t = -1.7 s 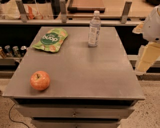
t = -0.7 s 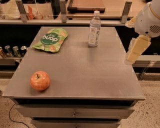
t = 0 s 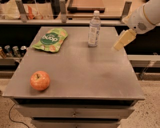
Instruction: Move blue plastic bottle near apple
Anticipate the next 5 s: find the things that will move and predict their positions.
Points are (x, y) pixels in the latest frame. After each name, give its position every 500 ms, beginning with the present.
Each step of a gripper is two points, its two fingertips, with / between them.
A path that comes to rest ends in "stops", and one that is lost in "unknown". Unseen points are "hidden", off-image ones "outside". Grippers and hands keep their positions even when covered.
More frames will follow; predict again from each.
clear plastic water bottle: (94, 31) (94, 31) (94, 31) (94, 31) (94, 31) (94, 31) (94, 31) (94, 30) (94, 30) (94, 27) (93, 25)
robot gripper with yellow fingers: (113, 50)/(122, 20) (110, 48)/(121, 20) (103, 45)/(118, 20) (96, 40)/(114, 19) (91, 37)/(108, 19) (87, 36)/(102, 19) (85, 35)/(98, 20) (86, 33)/(92, 25) (86, 32)/(91, 26) (86, 30)/(90, 24) (85, 28)/(90, 21)

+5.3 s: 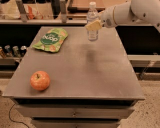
clear plastic water bottle: (93, 24) (84, 32) (71, 42) (61, 47) (58, 50) (57, 52) (58, 53) (57, 56) stops
robot gripper with yellow fingers: (85, 27)/(90, 20) (77, 38)/(81, 29) (66, 48)/(69, 38) (55, 56)/(59, 44) (53, 59)/(56, 47) (52, 61)/(55, 49) (52, 62)/(56, 50) (51, 64)/(55, 53) stops

